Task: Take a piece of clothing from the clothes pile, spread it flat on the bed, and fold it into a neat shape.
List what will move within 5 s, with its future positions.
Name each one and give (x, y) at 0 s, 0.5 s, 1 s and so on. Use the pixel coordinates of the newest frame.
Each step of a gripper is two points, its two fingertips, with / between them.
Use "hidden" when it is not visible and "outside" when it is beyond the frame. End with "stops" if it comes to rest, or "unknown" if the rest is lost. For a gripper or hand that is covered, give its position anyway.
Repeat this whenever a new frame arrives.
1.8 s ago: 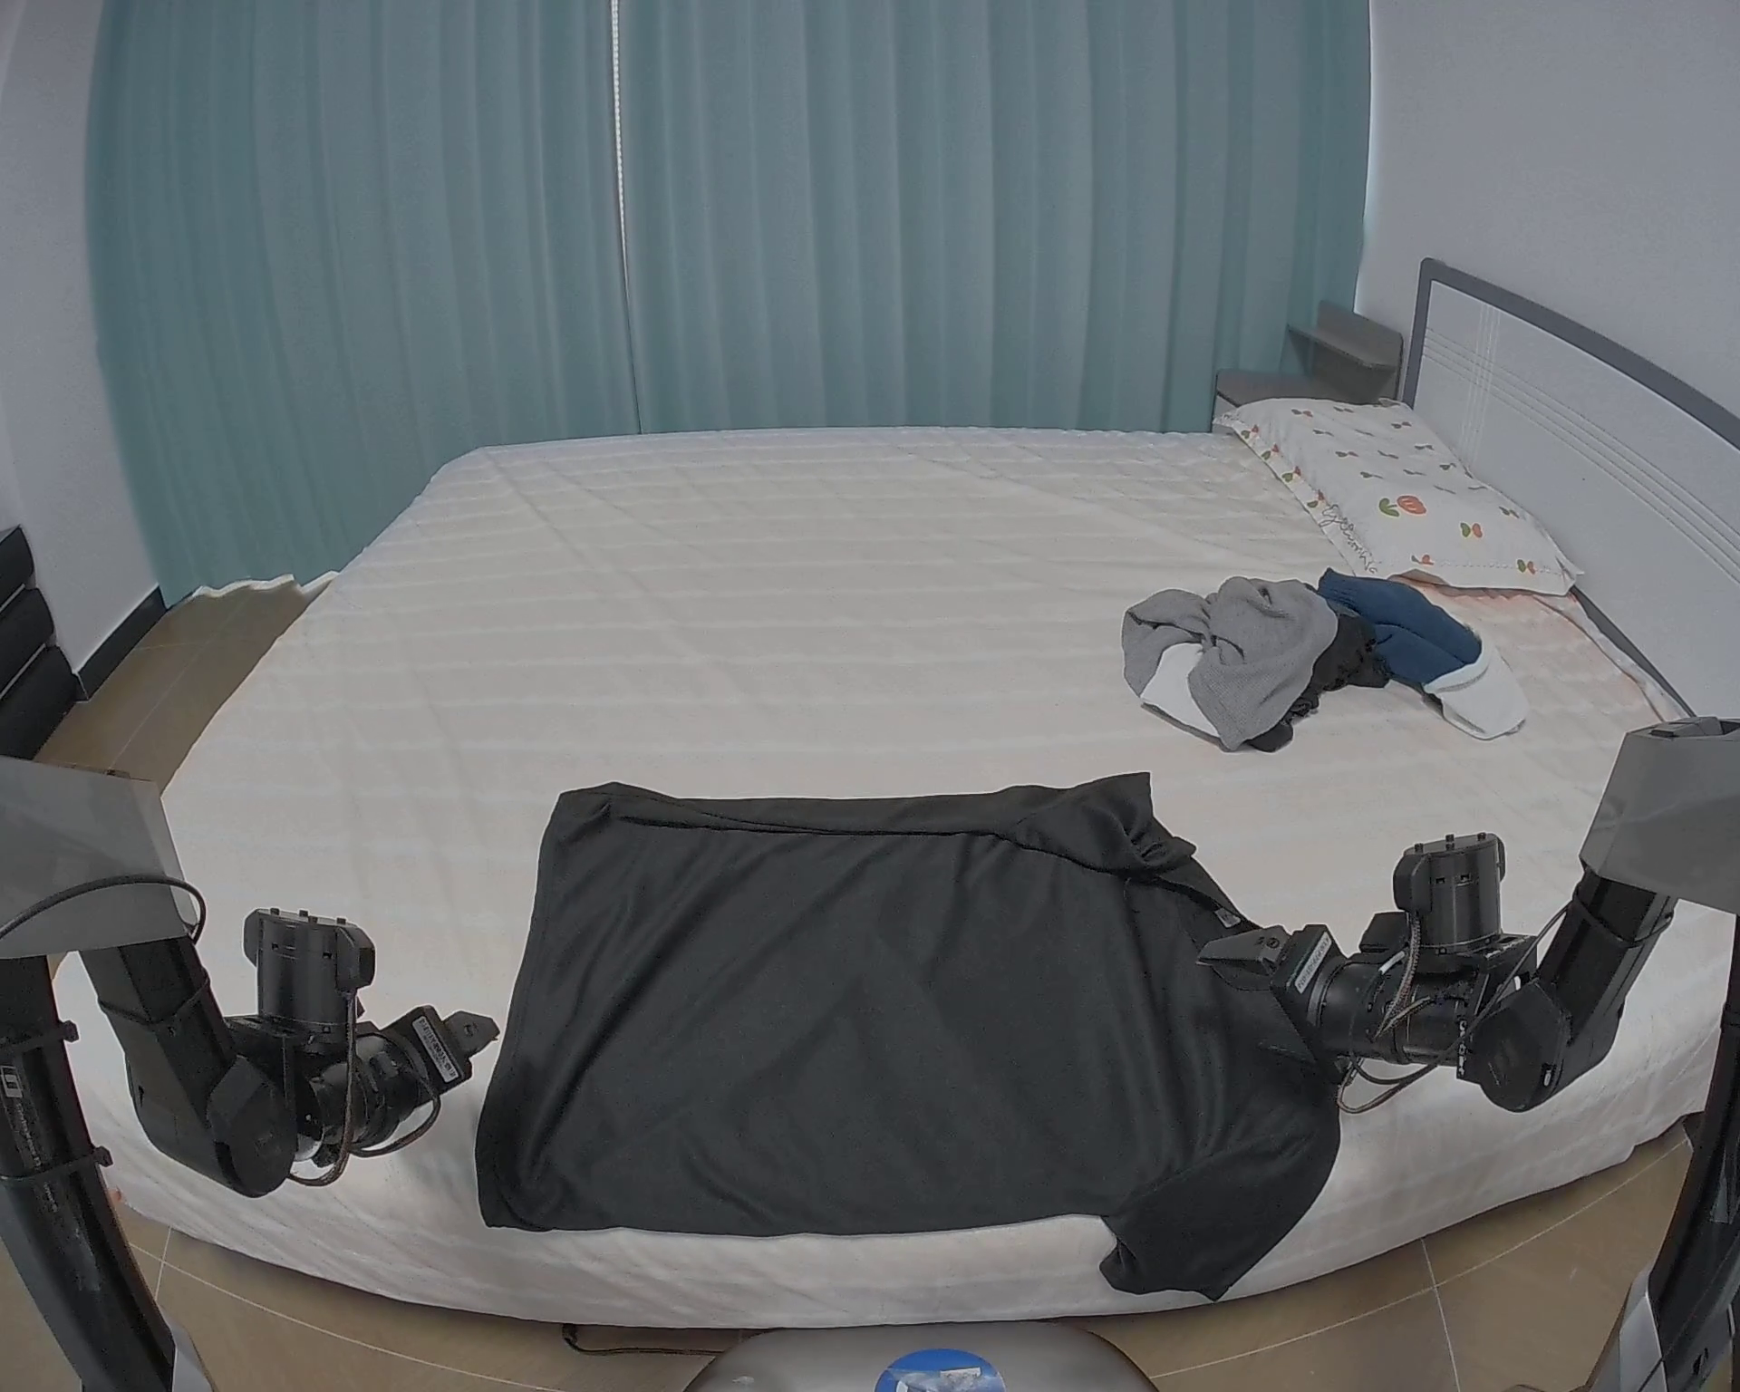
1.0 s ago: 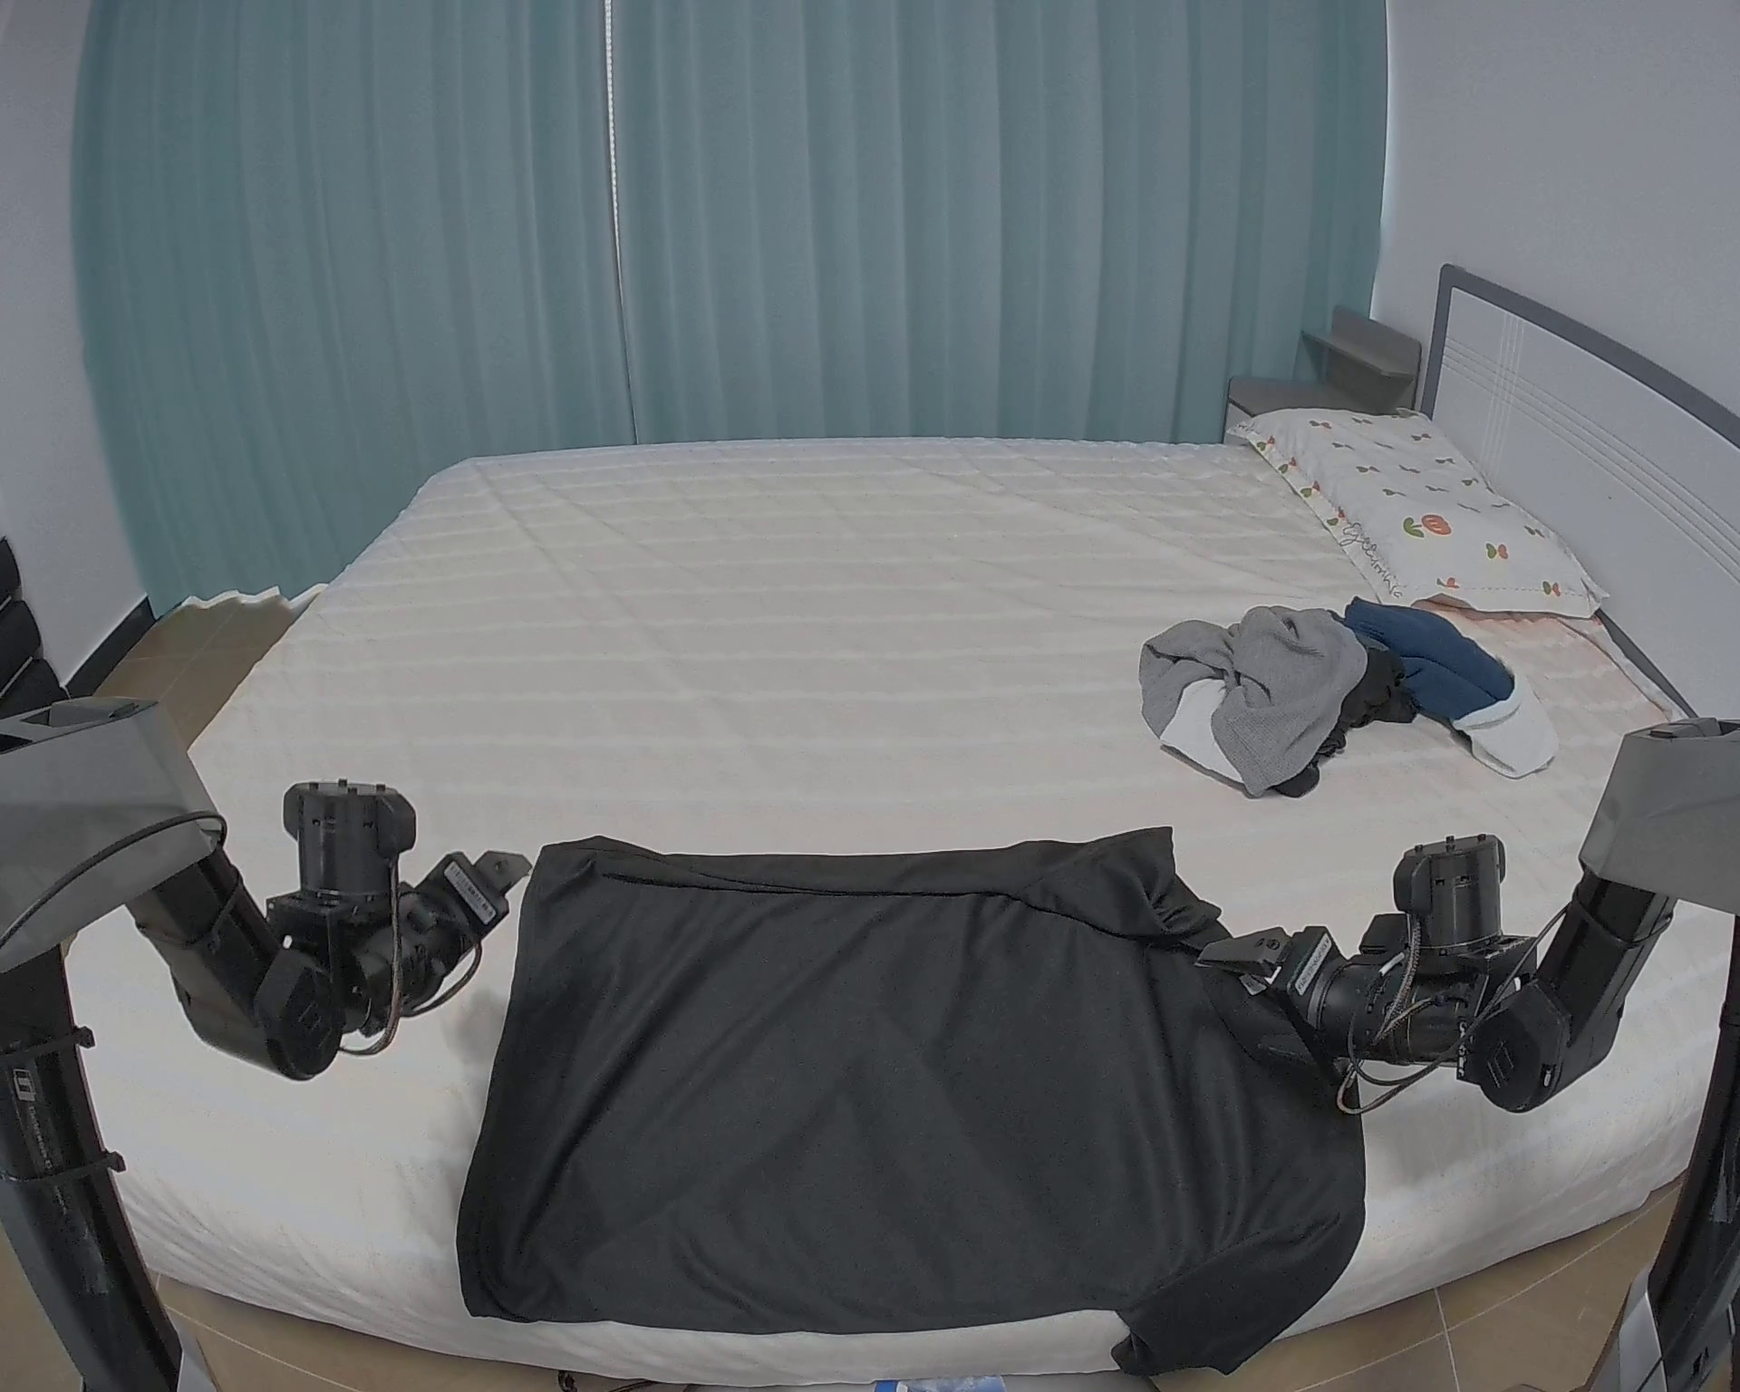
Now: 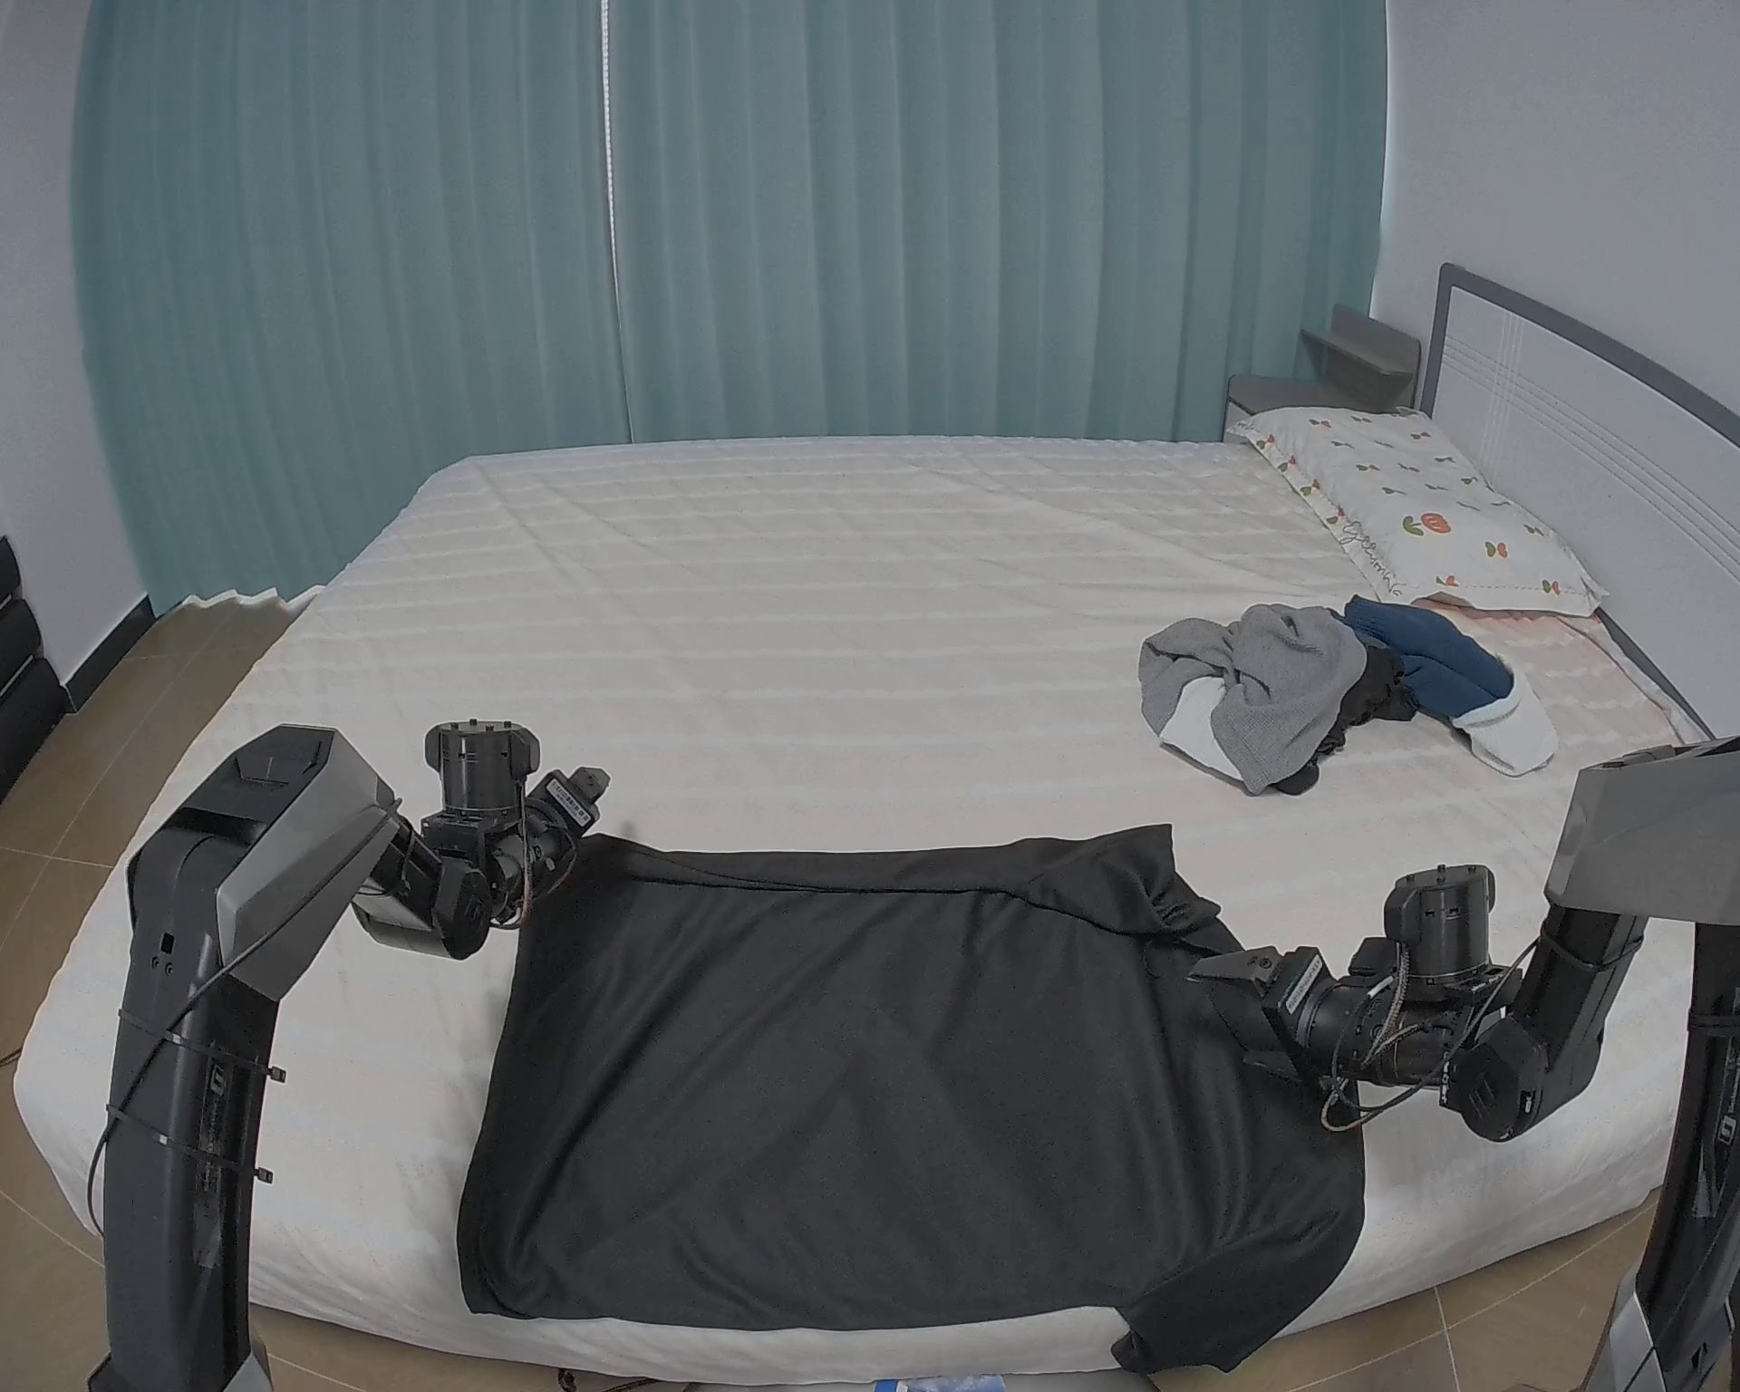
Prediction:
robot's left gripper: (536, 853)/(603, 783) (531, 866)/(599, 797) (546, 836)/(550, 832) (519, 811)/(522, 806) (505, 824)/(528, 799) (487, 848)/(541, 767) stops
robot's right gripper: (1199, 960)/(1250, 1043) (1198, 962)/(1250, 1045) (1198, 963)/(1249, 1045) (1198, 963)/(1249, 1046) (1198, 959)/(1249, 1042) (1159, 921)/(1219, 1006) (1074, 884)/(1157, 952) (1063, 797)/(1143, 864) (1138, 632)/(1202, 704) (1128, 750)/(1202, 813) (1017, 838)/(1109, 892)

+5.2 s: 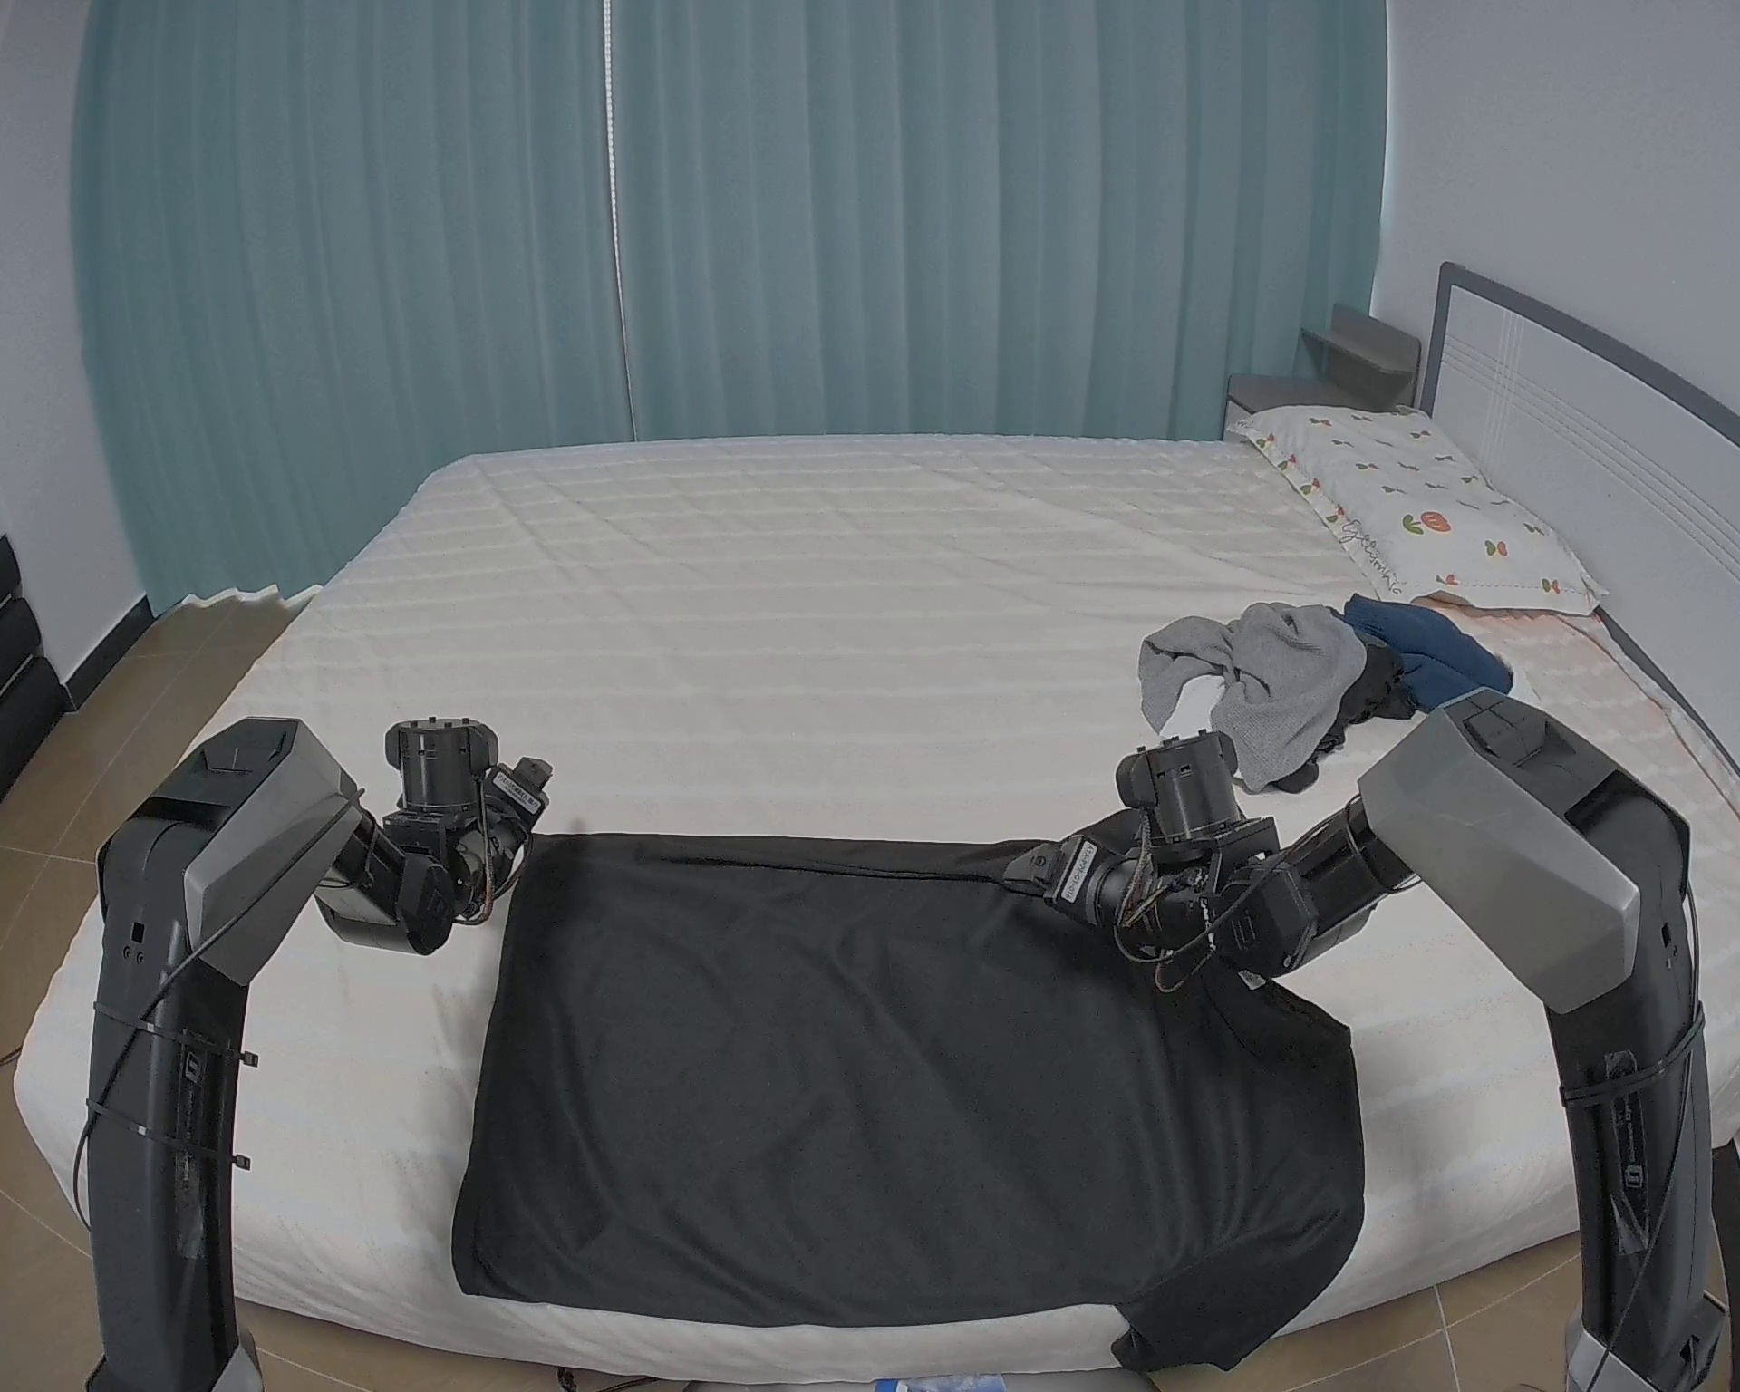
robot's right gripper: (1016, 861)/(1108, 914) (1010, 835)/(1100, 889) (1049, 690)/(1123, 744) (1082, 686)/(1160, 736) (1099, 769)/(1189, 806) (1029, 800)/(1123, 847) (1039, 845)/(1131, 888) (1140, 791)/(1225, 834) (1194, 758)/(1273, 806) (1197, 792)/(1277, 836) (1168, 788)/(1251, 830)

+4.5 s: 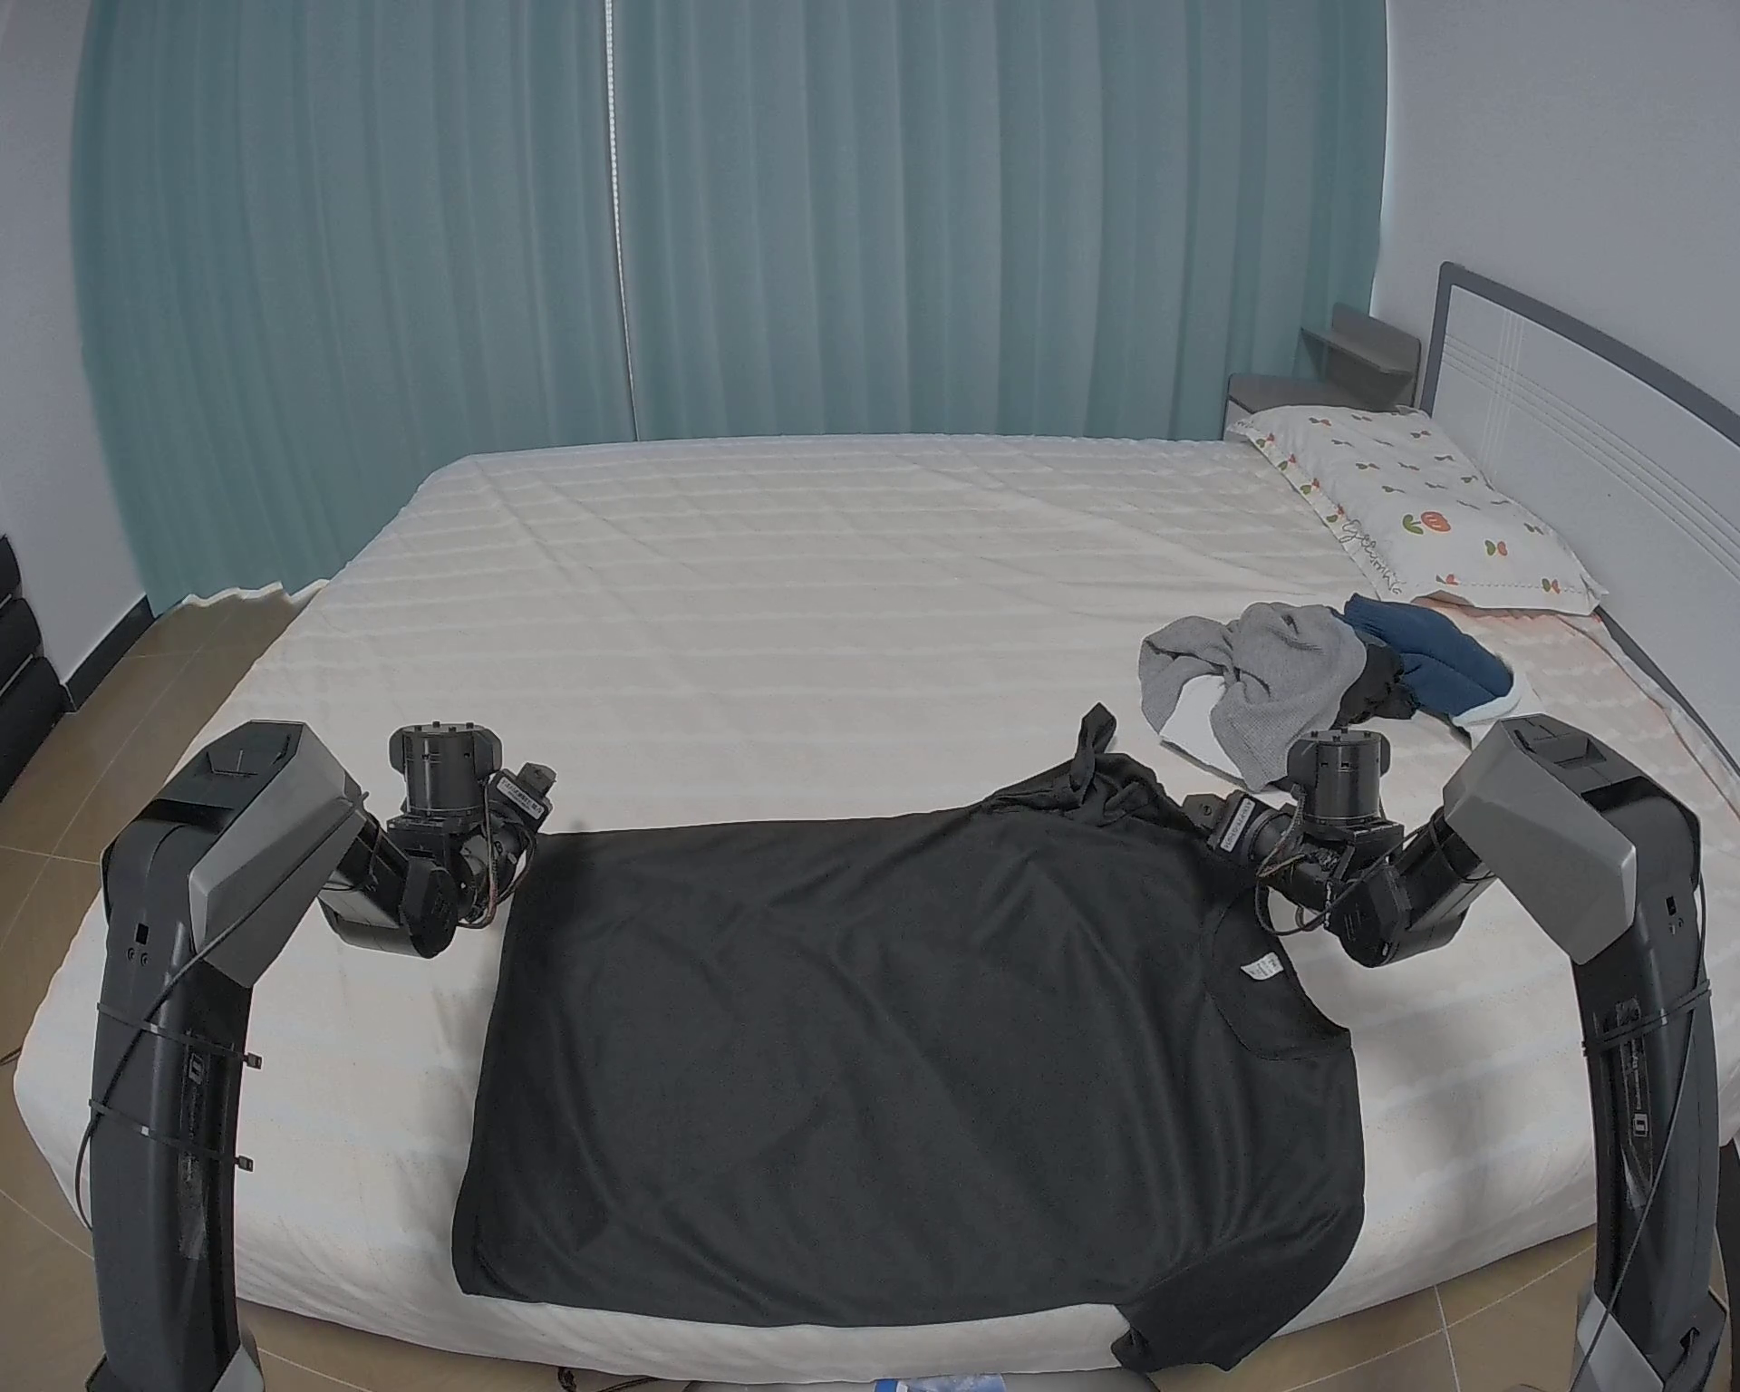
robot's left gripper: (492, 862)/(548, 780) (493, 860)/(549, 778) (493, 861)/(548, 779) (495, 862)/(550, 780) (495, 863)/(551, 781) (517, 862)/(578, 785) (527, 836)/(587, 761) (530, 857)/(596, 789) (557, 807)/(561, 804) (513, 777)/(517, 773) (498, 774)/(502, 770)
robot's right gripper: (1197, 792)/(1277, 836) (1168, 788)/(1251, 830) (1103, 741)/(1189, 782) (1105, 741)/(1189, 779) (1138, 766)/(1196, 789) (1212, 752)/(1217, 754) (1200, 759)/(1205, 761) (1197, 762)/(1201, 765) (1191, 759)/(1195, 762) (1199, 724)/(1203, 727) (1183, 705)/(1187, 707)

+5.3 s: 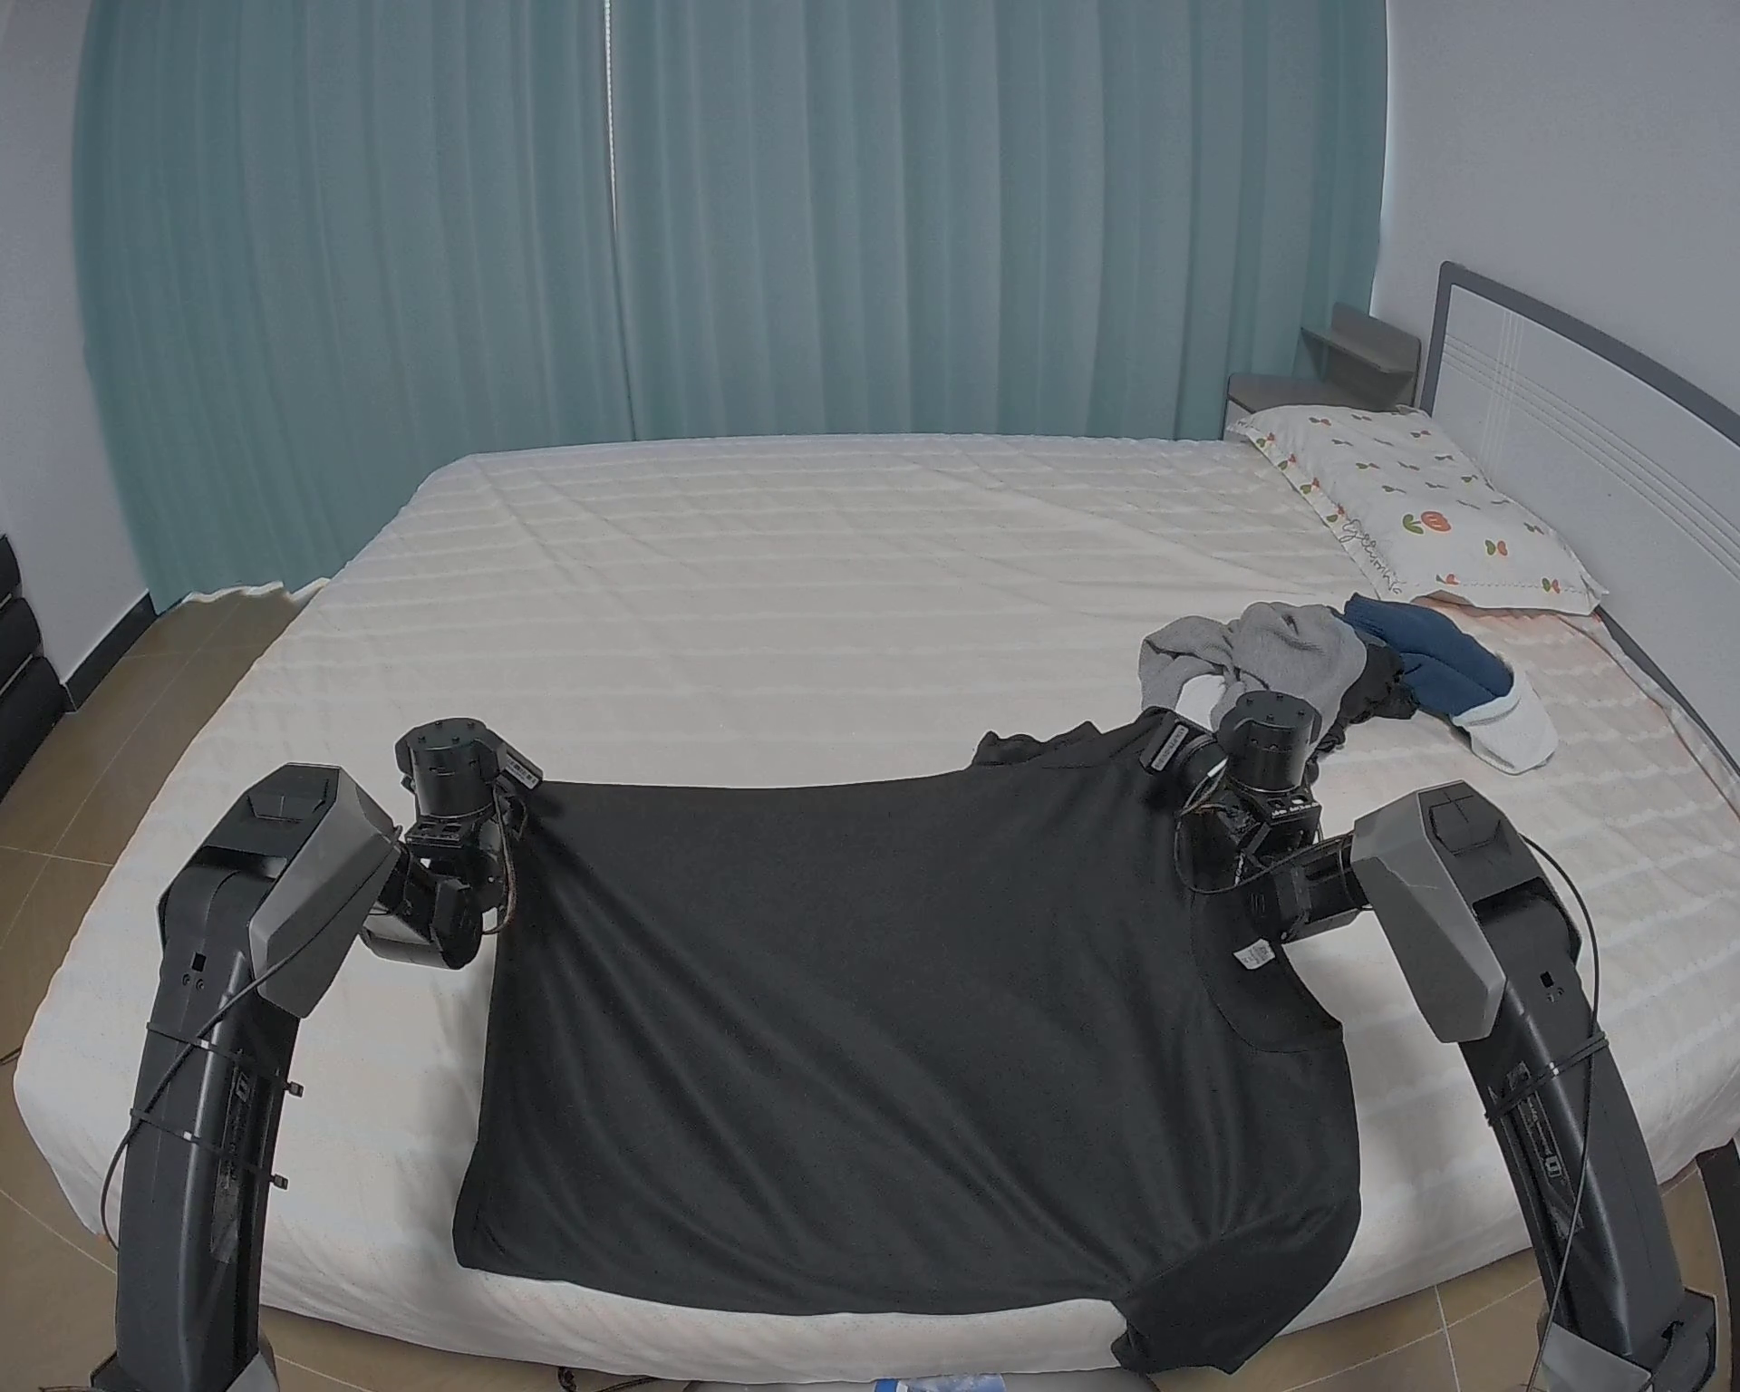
black T-shirt: (908, 1044) (913, 1044) (913, 1048) (913, 1052) (913, 1052) (913, 1052) (917, 1030) (924, 973) stops
robot's left gripper: (489, 770)/(493, 766) (499, 784)/(503, 780) (510, 791)/(514, 787) (483, 825)/(548, 758) (472, 825)/(539, 754) (478, 912)/(548, 834) (474, 1087)/(546, 1008) (485, 1157)/(570, 1091) (491, 1160)/(577, 1098) (507, 1141)/(515, 1136) (486, 1170)/(491, 1168)
robot's right gripper: (1182, 710)/(1186, 712) (1196, 733)/(1200, 735) (1196, 749)/(1201, 751) (1172, 707)/(1249, 749) (1210, 759)/(1290, 802) (1272, 856)/(1350, 913) (1308, 964)/(1358, 1039) (1310, 1006)/(1359, 1081) (1304, 1017)/(1354, 1091) stops

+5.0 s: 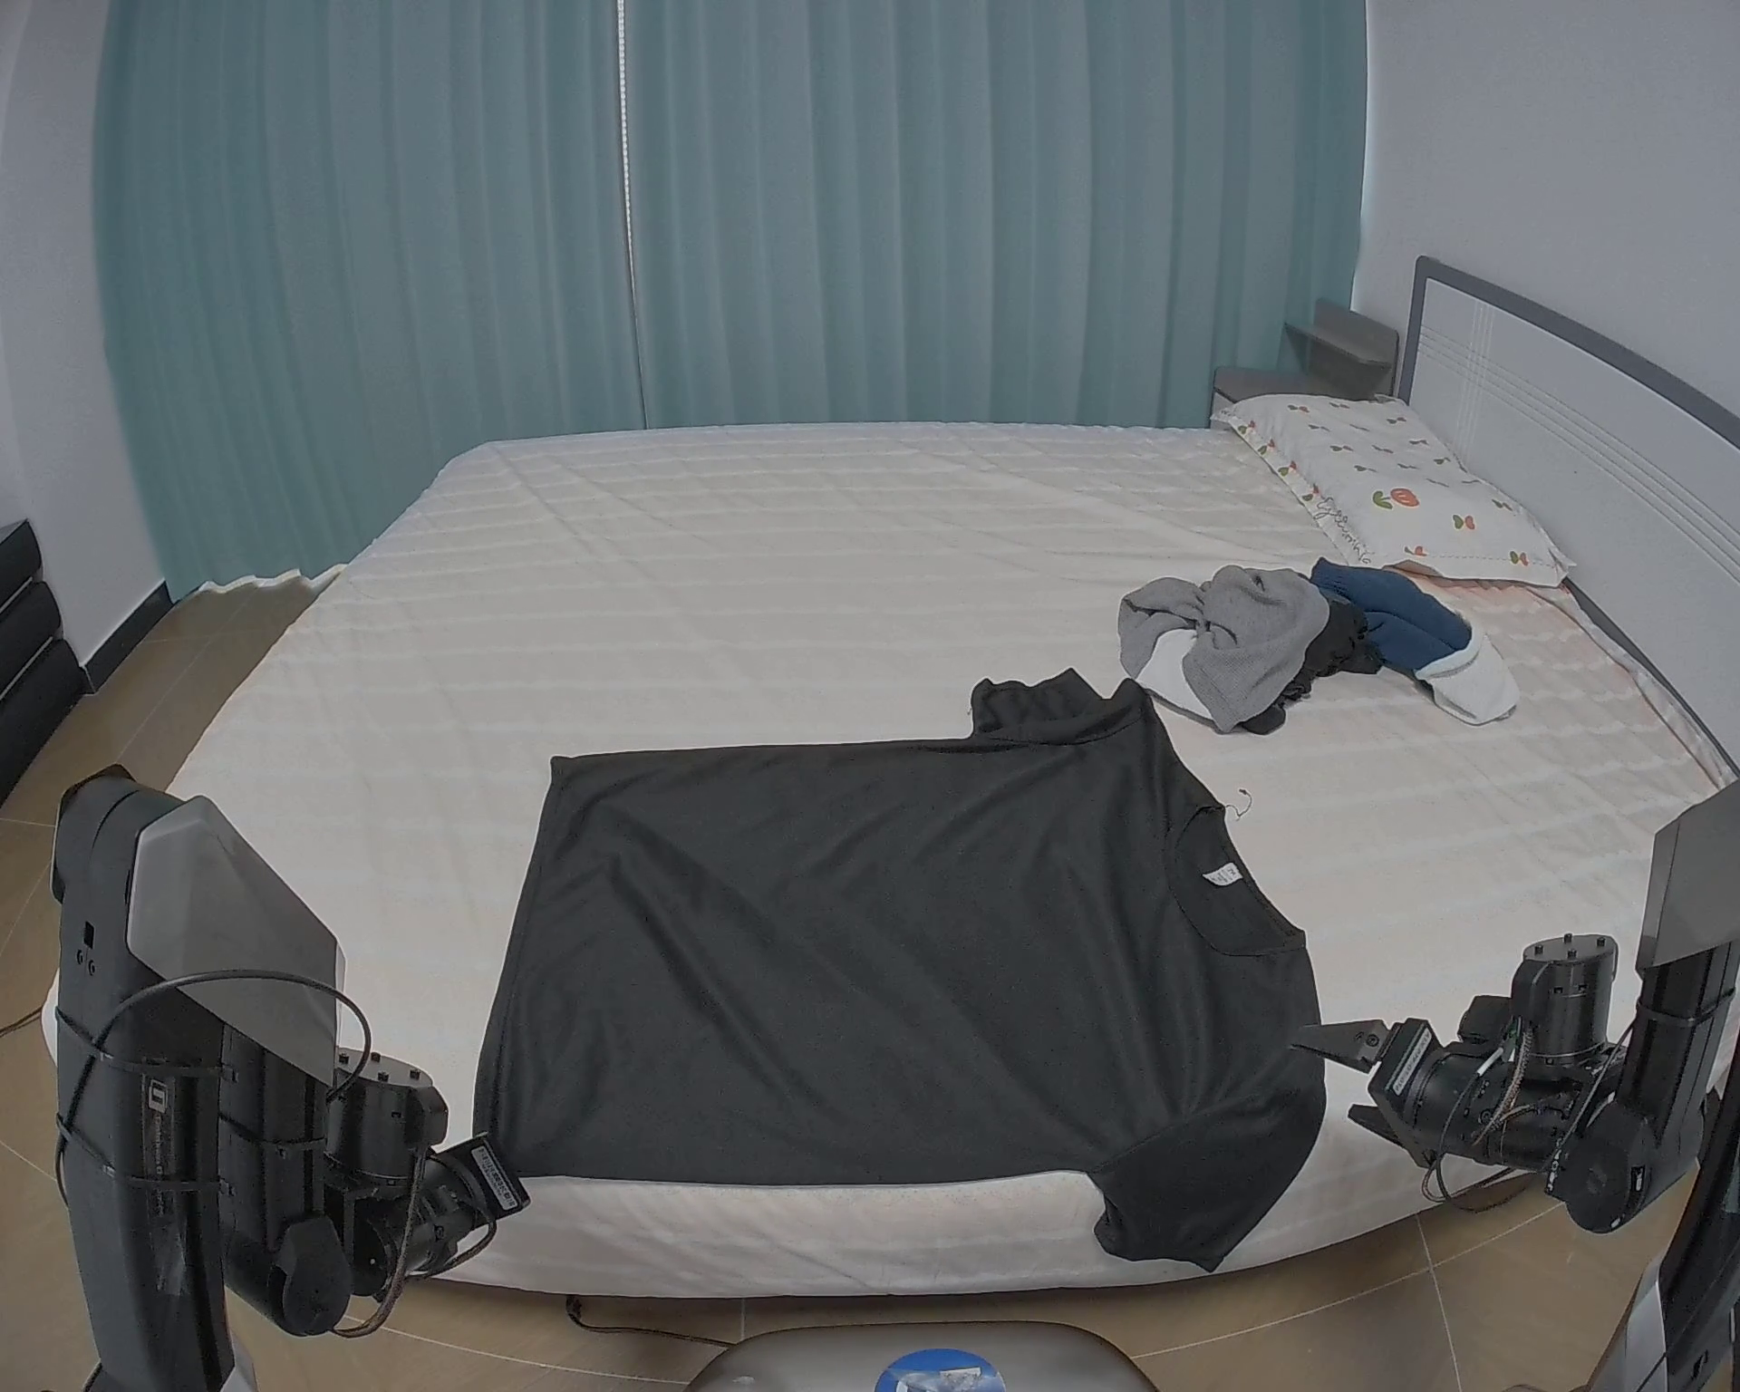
robot's right gripper: (1303, 1027)/(1356, 1099) (1296, 1065)/(1363, 1118) (1279, 1041)/(1348, 1090) (1271, 995)/(1337, 1044) (1305, 990)/(1308, 992) (1293, 924)/(1297, 927) (1256, 893)/(1304, 930) (1281, 942)/(1343, 993) (1256, 1038)/(1319, 1070) (1232, 1049)/(1297, 1076) (1238, 1060)/(1284, 1080)

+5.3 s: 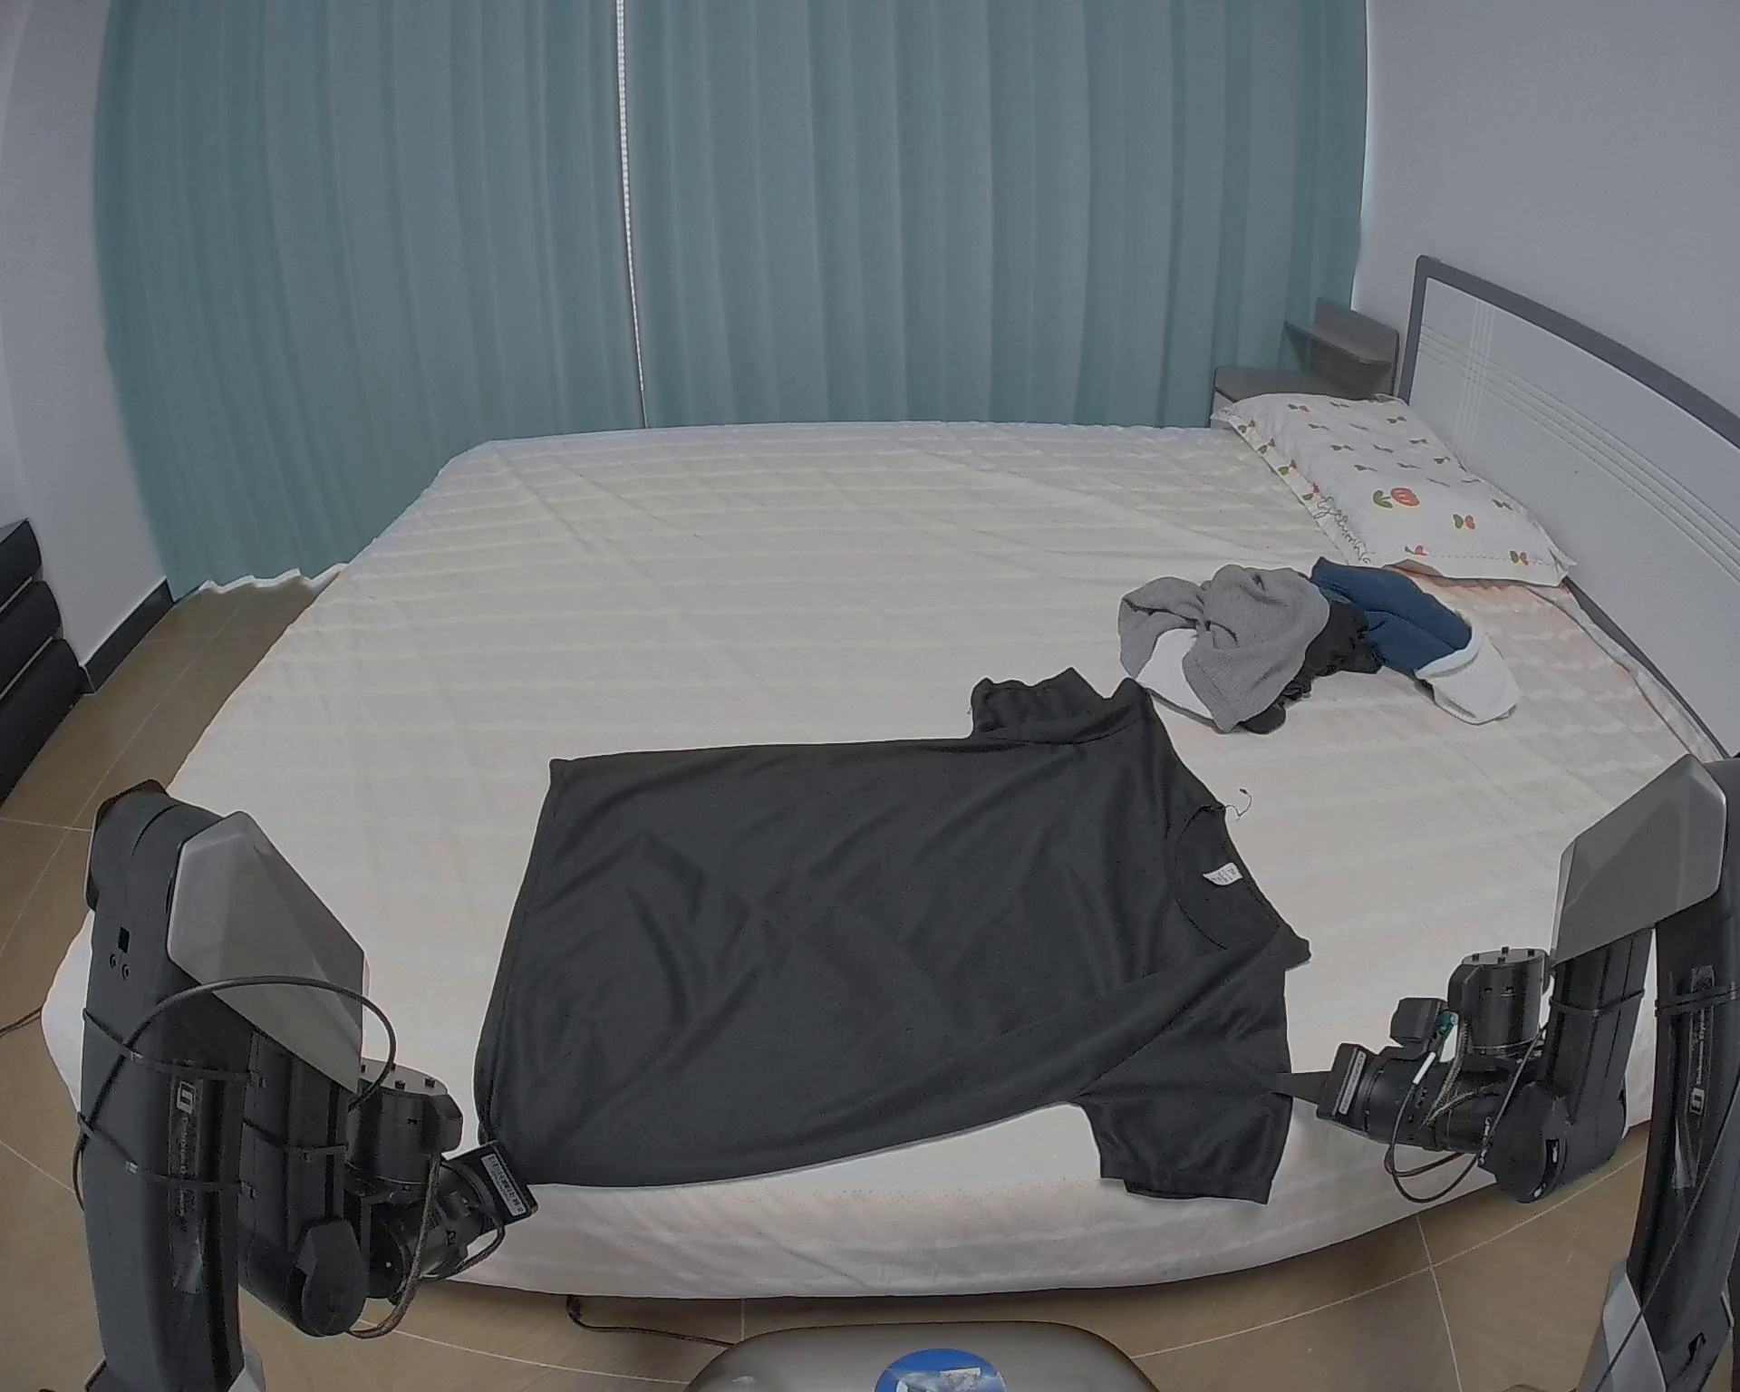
black T-shirt: (903, 946) (909, 956) (913, 964) (913, 970) (913, 979) (915, 996) (920, 1017) (925, 1033) (926, 1019) (925, 983) (927, 968)
robot's left gripper: (491, 1177)/(497, 1174) (491, 1173)/(497, 1171) (483, 1185)/(488, 1183) (477, 1189)/(483, 1187) (465, 1186)/(471, 1184) (459, 1220)/(465, 1218) (458, 1245)/(465, 1245) (453, 1271)/(460, 1271) (468, 1178)/(474, 1177) (452, 1100)/(458, 1099) (455, 1058)/(462, 1056)
robot's right gripper: (1281, 1071)/(1284, 1072) (1313, 1095)/(1316, 1097) (1325, 1150)/(1329, 1151) (1328, 1184)/(1332, 1184) (1337, 1196)/(1341, 1196) (1346, 1212)/(1350, 1212) (1366, 1235)/(1371, 1234) (1383, 1250)/(1387, 1249) (1386, 1202)/(1391, 1201) (1386, 1093)/(1390, 1093) (1393, 1014)/(1397, 1015)

